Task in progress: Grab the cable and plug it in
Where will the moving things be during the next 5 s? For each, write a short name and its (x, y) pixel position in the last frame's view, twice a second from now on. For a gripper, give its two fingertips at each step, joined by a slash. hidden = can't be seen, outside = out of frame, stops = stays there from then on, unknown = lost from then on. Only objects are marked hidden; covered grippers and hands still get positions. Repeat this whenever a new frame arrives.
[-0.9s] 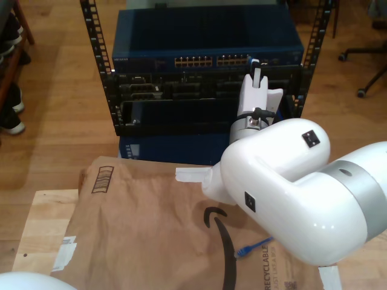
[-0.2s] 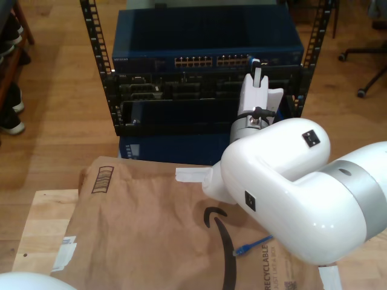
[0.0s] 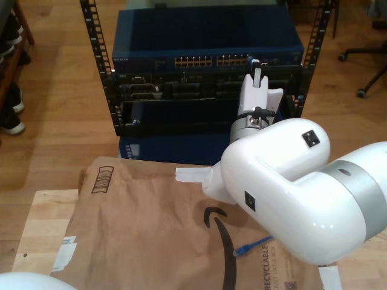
robot's right gripper: (256, 66)/(255, 69) (257, 65)/(257, 68) (257, 64)/(256, 67) (253, 64)/(253, 67) (252, 66)/(251, 69) (255, 65)/(254, 68) (256, 65)/(256, 69) (255, 64)/(254, 67) (252, 59)/(251, 62) (257, 60)/(255, 73) (263, 79)/(261, 100)

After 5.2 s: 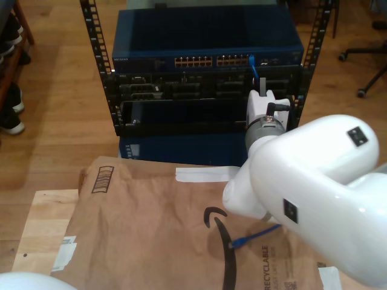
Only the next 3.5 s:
robot's right gripper: (258, 85)/(257, 108) (256, 84)/(254, 112) (258, 78)/(263, 107) (356, 84)/(378, 116) outside outside outside outside

